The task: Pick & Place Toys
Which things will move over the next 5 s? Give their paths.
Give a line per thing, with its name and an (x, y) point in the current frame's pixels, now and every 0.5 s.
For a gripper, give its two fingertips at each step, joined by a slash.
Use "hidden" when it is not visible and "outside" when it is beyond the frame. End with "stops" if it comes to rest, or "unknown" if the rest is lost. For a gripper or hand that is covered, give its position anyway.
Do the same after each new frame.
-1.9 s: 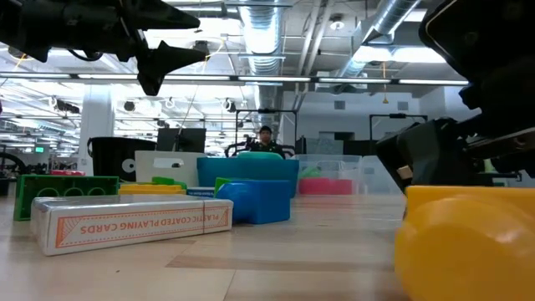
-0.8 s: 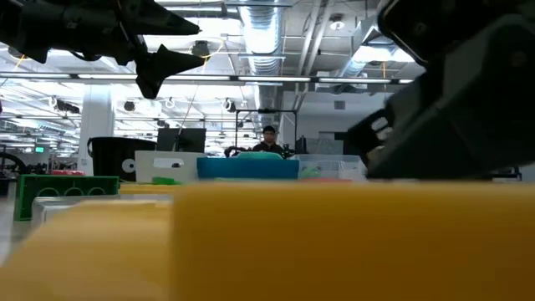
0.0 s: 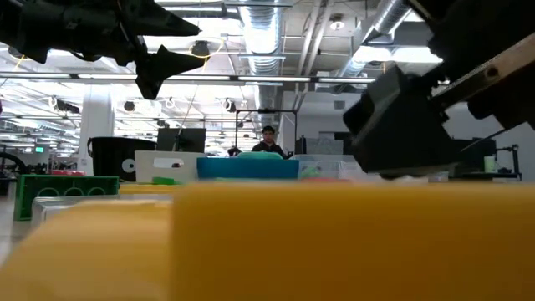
large yellow toy block: (305, 268) (305, 268) (305, 268) (305, 268) (305, 268) (305, 268) (305, 264) (275, 255) (199, 244) (211, 120) (233, 21)
robot's right gripper: outside/(358, 150) (490, 59)/(350, 162) (516, 83)/(396, 177) outside/(409, 174) outside/(465, 231) outside/(400, 292) outside/(376, 298) (327, 289)/(301, 260) (313, 286)/(312, 285) (299, 185)/(299, 185) (273, 45)/(273, 45)

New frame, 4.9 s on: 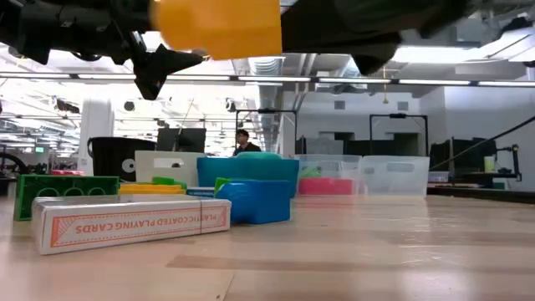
large yellow toy block: (221, 21) (274, 38) (315, 79) (316, 156) (312, 180) hidden hidden hidden hidden hidden hidden
robot's left gripper: (201, 57)/(193, 26) (200, 62)/(192, 32) (202, 61)/(196, 31) (203, 62)/(198, 33) (203, 63)/(198, 33) (202, 63)/(198, 32) (200, 56)/(194, 22) (199, 43)/(191, 7) (199, 42)/(191, 5) (199, 38)/(191, 1) (200, 29)/outside
robot's right gripper: (269, 45)/(269, 46) (310, 52)/(310, 52) (328, 81)/(328, 81) (324, 156)/(324, 156) (310, 152)/(319, 151) (302, 111)/(315, 111) (333, 80)/(348, 88) (315, 143)/(323, 139) (310, 173)/(304, 172) (372, 104)/(341, 129) (342, 149)/(299, 163)

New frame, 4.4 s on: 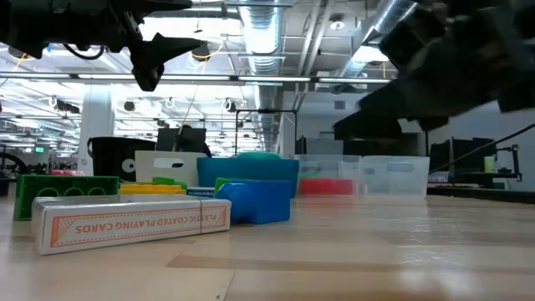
blue toy block: (255, 201) (255, 201) (255, 201) (256, 202) (257, 202) (258, 202) (262, 203) (259, 202) (257, 200) (260, 112) (293, 62)
robot's left gripper: (199, 40)/(191, 5) (200, 29)/outside (200, 29)/outside (201, 31)/outside (201, 31)/outside (201, 31)/outside (201, 32)/outside (201, 32)/outside (201, 32)/outside (201, 34)/outside (199, 46)/(192, 10)
robot's right gripper: (359, 108)/(335, 130) (355, 149)/(312, 164) (302, 162)/(276, 169) (291, 178)/(267, 180) (277, 191)/(248, 192) (290, 193)/(254, 197) (266, 193)/(234, 196) (263, 210)/(238, 210) (260, 206)/(245, 208) (232, 55)/(225, 67) (291, 71)/(298, 72)

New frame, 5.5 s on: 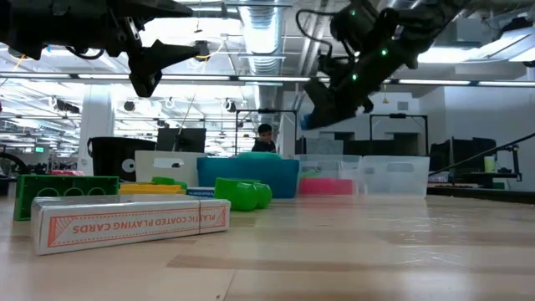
blue toy block: (313, 121) (334, 176) (343, 182) stops
robot's left gripper: (198, 50)/(191, 14) (198, 53)/(192, 18) (198, 53)/(192, 18) (198, 56)/(190, 25) (194, 85)/(188, 57) (204, 126)/(198, 107) (205, 146)/(199, 135) (225, 154)/(223, 142) (221, 163)/(224, 145) (217, 168)/(224, 140) (212, 177)/(218, 153)
robot's right gripper: (308, 126)/(316, 126) (305, 161)/(319, 161) (298, 106)/(310, 108) (306, 73)/(317, 78) (296, 82)/(311, 91) (318, 50)/(335, 68) (331, 38)/(348, 58) (330, 41)/(347, 59) stops

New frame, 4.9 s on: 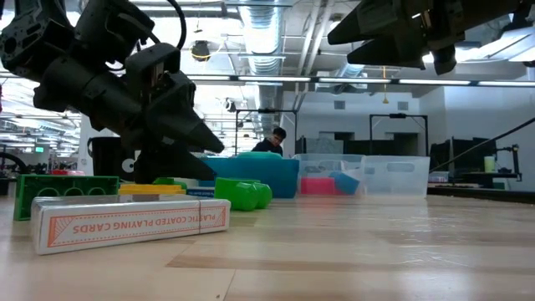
chunky green toy block: (242, 194) (242, 194) (242, 194) (242, 194) (250, 194) (248, 188) (262, 160) (276, 88) (283, 85) (301, 105) (317, 146)
robot's left gripper: (214, 173)/(221, 147) (210, 180)/(213, 161) (209, 182)/(206, 171) (216, 186)/(214, 176) (233, 203)/(234, 196) (232, 202)/(232, 202) (254, 165)/(254, 165) (274, 91)/(274, 91) (285, 84)/(285, 84) (314, 109)/(314, 109) (312, 117)/(314, 114)
robot's right gripper: (329, 43)/(347, 61) (327, 45)/(345, 63) (327, 46)/(345, 63) (327, 45)/(345, 63) (327, 45)/(345, 63) (327, 45)/(345, 63) (327, 45)/(345, 62) outside/(353, 13) outside (400, 14)/(408, 27) (393, 50)/(403, 58)

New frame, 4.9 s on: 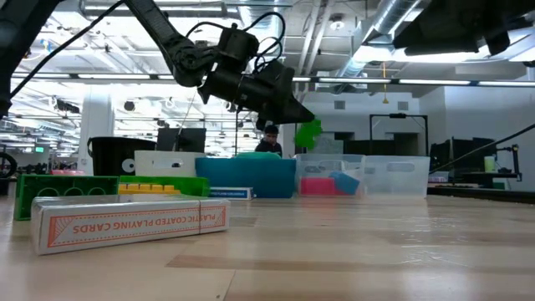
chunky green toy block: (308, 134) (357, 196) (432, 213) stops
robot's left gripper: (312, 116)/(313, 115) (320, 110)/(325, 99) (317, 54)/(311, 30) outside (225, 32)/(207, 0) (217, 42)/(197, 11) (217, 41)/(197, 9) (217, 41)/(197, 10) (210, 56)/(192, 22) (200, 71)/(181, 40) (199, 72)/(180, 41)
robot's right gripper: (394, 46)/(404, 54) (392, 51)/(402, 58) (395, 43)/(395, 57) (349, 55)/(368, 95) outside (402, 52)/(433, 82) (425, 31)/(459, 64) outside/(476, 17) (337, 18)/(423, 51) (366, 79)/(459, 94) (366, 114)/(466, 126)

